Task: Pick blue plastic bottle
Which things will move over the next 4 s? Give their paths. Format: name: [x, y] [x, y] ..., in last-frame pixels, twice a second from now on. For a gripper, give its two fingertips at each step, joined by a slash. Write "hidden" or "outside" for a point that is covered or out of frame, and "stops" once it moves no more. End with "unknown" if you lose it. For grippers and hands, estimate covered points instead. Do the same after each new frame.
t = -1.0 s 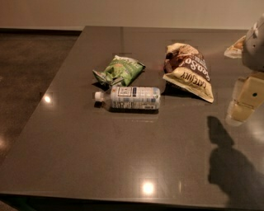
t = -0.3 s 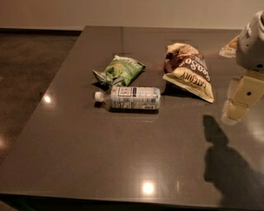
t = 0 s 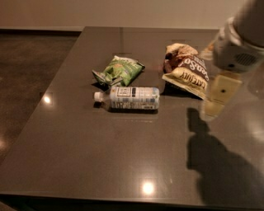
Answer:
plastic bottle with blue label: [130, 98] [130, 98] [130, 98] [130, 98] [130, 98] [130, 98] [130, 98] [131, 91] [132, 80]
robot gripper: [207, 119]/[200, 56] [176, 118]/[172, 62] [157, 118]/[154, 68] [147, 120]/[145, 73] [141, 122]/[139, 77] [140, 116]/[140, 83] [141, 108]/[140, 88] [144, 101]/[143, 81] [147, 91]/[144, 69]

